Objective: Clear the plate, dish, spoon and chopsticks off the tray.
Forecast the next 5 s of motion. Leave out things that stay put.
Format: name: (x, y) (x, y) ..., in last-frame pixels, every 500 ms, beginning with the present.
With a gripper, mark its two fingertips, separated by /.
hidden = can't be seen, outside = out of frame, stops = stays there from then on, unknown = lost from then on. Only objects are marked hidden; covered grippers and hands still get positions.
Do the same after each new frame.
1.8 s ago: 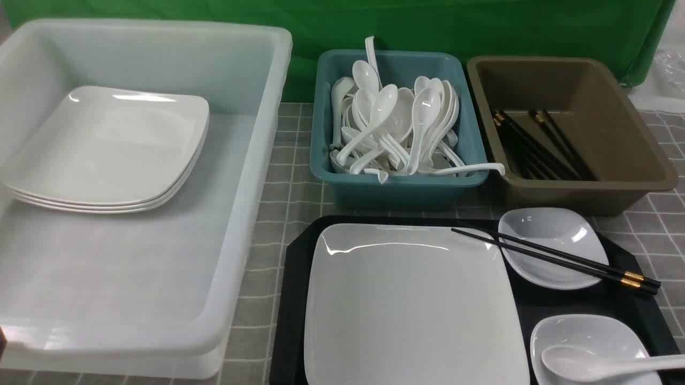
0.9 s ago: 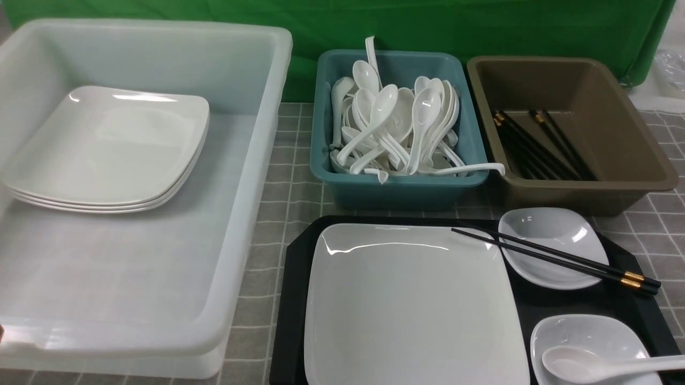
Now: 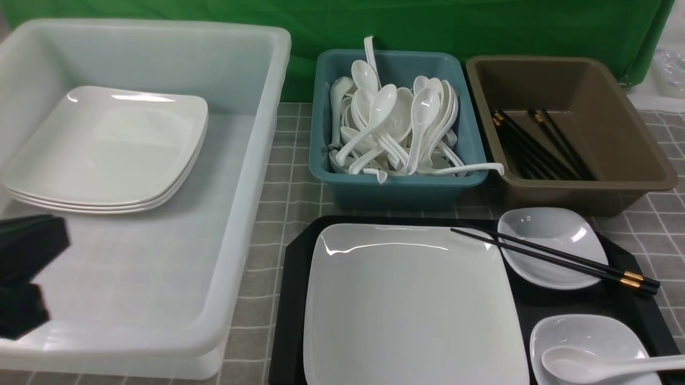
black chopsticks with gold bands: (559, 260) (559, 260) (559, 260) (559, 260) (559, 260) (559, 261) (565, 258) (584, 104) (543, 130) (532, 145) (532, 145)
robot's left gripper: (69, 231)/(70, 232) (272, 289)/(272, 290) (274, 295)/(274, 295) (256, 281)/(256, 282) (233, 270)/(233, 270) (238, 273)/(238, 274) (243, 254)/(243, 254) (242, 125)/(242, 125) (243, 131)/(244, 131) (242, 139)/(243, 139) (244, 147)/(244, 147)
robot's right gripper: outside outside (680, 300)/outside (588, 277)/(611, 260) (564, 279)/(588, 255) (558, 276)/(571, 260) (572, 273)/(576, 264) (567, 72)/(580, 69) (537, 86)/(563, 85) (599, 140)/(618, 132) (625, 380)/(633, 343)

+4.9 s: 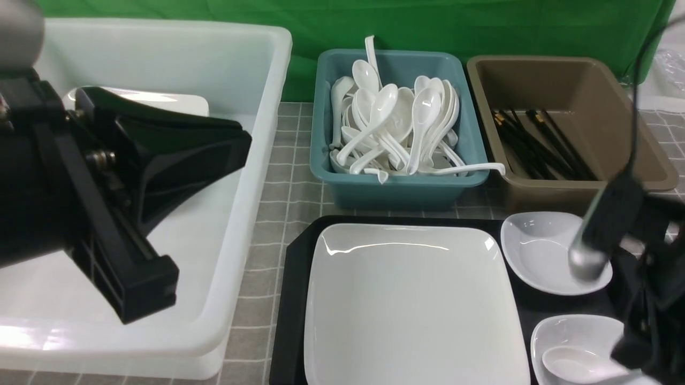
white soup spoon: (608, 365) (608, 365) (608, 365) (608, 365) (539, 215) (436, 97) (413, 107) (412, 114) stops
small white dish: (595, 358) (595, 358) (595, 358) (595, 358) (595, 358) (595, 358) (595, 358) (595, 358) (596, 359) (597, 360) (590, 301)
robot's left gripper: (243, 144)/(244, 144) (244, 146)/(244, 147) (244, 146)/(244, 147) (244, 152)/(244, 152) (240, 144)/(241, 145) (237, 119)/(237, 119) (235, 112)/(236, 113) (238, 142)/(239, 143) (238, 142)/(238, 143) (238, 146)/(239, 146) (224, 152)/(224, 153)
robot's right gripper: (620, 351)/(633, 318) (630, 377)/(631, 337) outside/(616, 353) (621, 383)/(620, 362) (553, 279)/(566, 264) (416, 63)/(436, 63) (471, 112)/(494, 104) (589, 365)/(614, 336) outside outside (590, 354)/(595, 350)

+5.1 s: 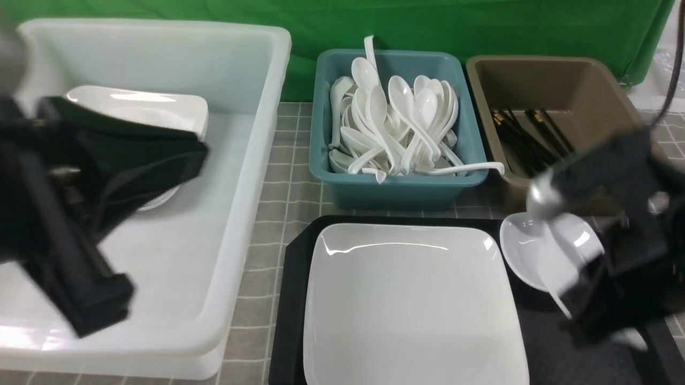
small white dish: (589, 287) (177, 120) (164, 187) (151, 235) (145, 260) (148, 283) (149, 289) stops
small white dish: (557, 253) (557, 253) (557, 253) (557, 253) (557, 253) (557, 253) (557, 253) (557, 253) (557, 253) (558, 252) (559, 228)
robot's left gripper: (193, 153)/(194, 153) outside outside outside outside outside outside (34, 198)/(35, 198) (82, 184)/(82, 184) (85, 185)/(85, 186) (86, 188)/(86, 189)
robot's right gripper: (568, 299)/(573, 295) (194, 167)/(198, 159) (132, 254)/(134, 247) (135, 268)/(137, 262) (134, 277)/(136, 271) (129, 291)/(137, 271) (175, 261)/(194, 222) (526, 211)/(534, 198) (553, 311)/(573, 279) (535, 301)/(548, 273) (546, 296)/(549, 290)

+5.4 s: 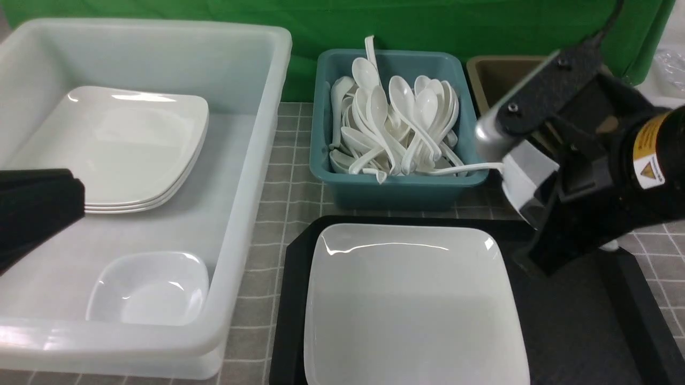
small white dish: (559, 197) (400, 201) (242, 205) (119, 218) (137, 267) hidden hidden hidden hidden hidden (147, 284)
robot's left gripper: (85, 193)/(85, 193) (8, 238)/(9, 238) outside outside outside outside (188, 311)/(188, 312) outside (361, 354)/outside (364, 349)/outside (341, 384)/outside
robot's right gripper: (528, 209)/(532, 204) (280, 139)/(285, 133) (152, 194)/(155, 188) (111, 261)/(114, 256) (118, 294)/(128, 269) (164, 259)/(181, 222) (457, 238)/(458, 235) outside outside outside outside

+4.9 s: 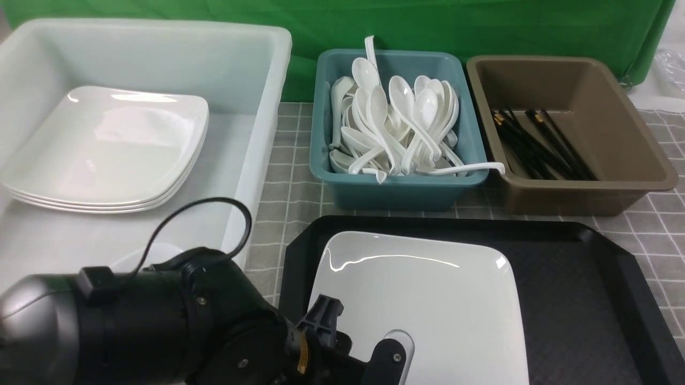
large white square plate: (415, 322) (418, 319) (427, 327) (449, 355) (440, 264) (248, 60) (105, 124) (101, 135) (103, 139) stops
robot's left gripper: outside (344, 378)/outside (348, 378)/outside outside (391, 344)/(391, 349) (209, 90)/(211, 94) (140, 161)/(141, 164) (147, 175)/(149, 178) (129, 142)/(167, 177) (150, 89)/(162, 96) (83, 215)/(84, 216)
robot's right gripper: outside outside outside outside outside outside (674, 228)/(676, 225) (662, 257)/(664, 255) (653, 279)/(656, 276) stops

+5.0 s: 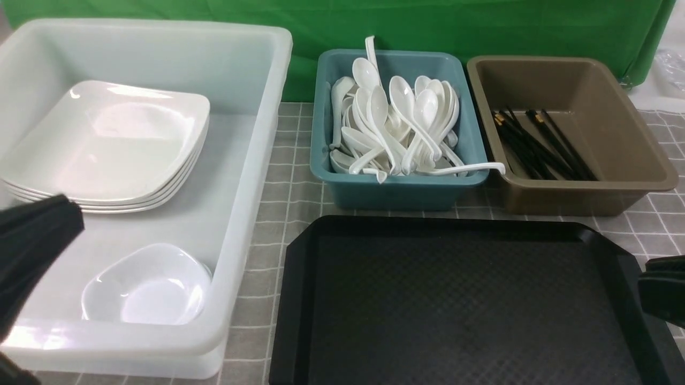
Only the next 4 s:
robot's left gripper: (83, 215)/(84, 216) (95, 241)/(96, 242) (94, 241)/(95, 242) (95, 242)/(96, 243) (95, 242)/(96, 243) outside outside outside outside
robot's right gripper: (650, 281)/(657, 272) outside outside outside outside outside outside stops

